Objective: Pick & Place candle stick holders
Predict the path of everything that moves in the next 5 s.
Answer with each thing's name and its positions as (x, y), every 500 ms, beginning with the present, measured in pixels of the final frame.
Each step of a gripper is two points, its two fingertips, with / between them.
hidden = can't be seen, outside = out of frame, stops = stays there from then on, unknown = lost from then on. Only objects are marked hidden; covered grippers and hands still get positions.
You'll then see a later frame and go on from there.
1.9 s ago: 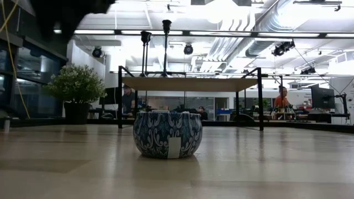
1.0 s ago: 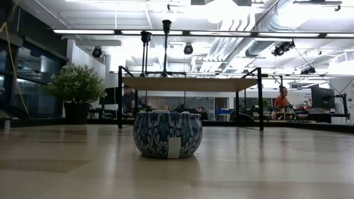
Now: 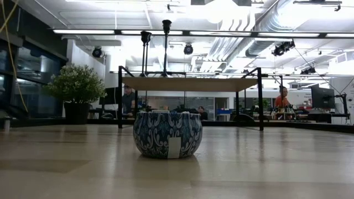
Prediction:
robot's left gripper: outside outside outside outside outside outside outside outside/(6, 141) (2, 132)/(12, 138) (4, 132)/(12, 137) (0, 130)/(8, 134)

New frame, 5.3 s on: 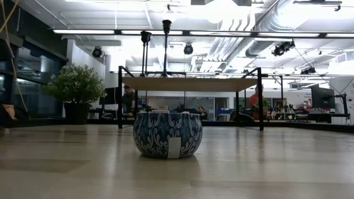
orange patterned candle holder: (1, 116) (36, 87) (100, 46) (147, 22) (163, 14) (166, 13) (164, 15) (164, 14) stops
robot's left gripper: (1, 122)/(9, 127) (42, 98)/(51, 101) (115, 60)/(128, 56) (165, 38)/(179, 25) (176, 29)/(189, 16) (175, 30)/(189, 17) (172, 31)/(186, 20) (172, 30)/(185, 21) (172, 29)/(185, 22) (173, 27)/(187, 20) (173, 26)/(187, 20)
robot's right gripper: outside outside outside outside outside outside/(214, 5) outside/(196, 6) outside/(191, 1) outside outside outside/(184, 8)

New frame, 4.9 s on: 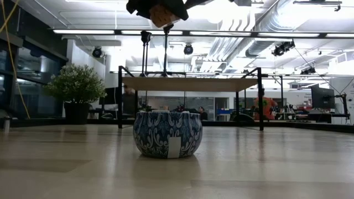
orange patterned candle holder: (165, 12) (165, 12) (165, 13) (162, 102) hidden hidden hidden hidden hidden hidden hidden
robot's left gripper: (173, 26)/(187, 20) (173, 26)/(186, 20) (172, 26)/(186, 20) (173, 26)/(186, 20) (152, 39)/(164, 38) (112, 45)/(123, 41) (107, 49)/(106, 23) (105, 41)/(98, 16) (105, 41)/(95, 18) (95, 42)/(84, 21) (93, 45)/(80, 24)
robot's right gripper: outside/(184, 7) (173, 3)/(183, 11) (175, 9)/(179, 13) (176, 10)/(177, 11) (204, 25)/(204, 25) (217, 34)/(218, 35) (216, 31)/(216, 32) (212, 32)/(213, 32) stops

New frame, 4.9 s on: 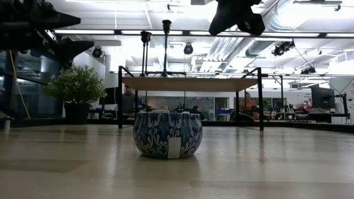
robot's right gripper: (210, 33)/(211, 34) (213, 36)/(214, 36) (219, 41)/(225, 48) (195, 75)/(211, 86) (181, 86)/(201, 95) (180, 106)/(201, 111) (188, 112)/(207, 115) (187, 116)/(200, 118) (186, 120)/(199, 122) (191, 121)/(198, 122) (195, 121)/(195, 121)

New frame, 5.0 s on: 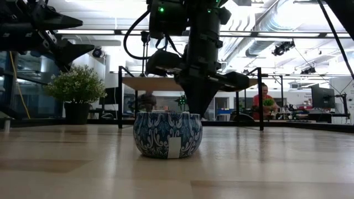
orange patterned candle holder: hidden (193, 64) (197, 47) (200, 49) (207, 53) (215, 62) (219, 72) (224, 75) (229, 78) stops
robot's right gripper: (195, 121)/(195, 121) (204, 89)/(204, 89) (204, 45)/(204, 45) (206, 47)/(206, 47) (211, 54)/(211, 54) (216, 60)/(216, 60) (219, 71)/(219, 71) (224, 73)/(224, 73) (225, 80)/(225, 80) stops

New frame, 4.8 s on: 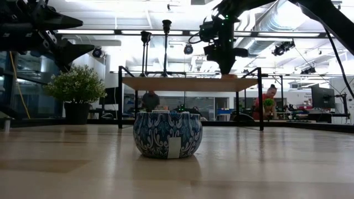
robot's right gripper: (225, 79)/(225, 79) (224, 78)/(223, 78) (225, 72)/(223, 72) (224, 45)/(223, 47) (224, 20)/(224, 25) (290, 19)/(289, 29) (274, 44)/(273, 58) (285, 48)/(283, 60) (267, 35)/(266, 39) (282, 54)/(270, 58) (329, 45)/(308, 60)

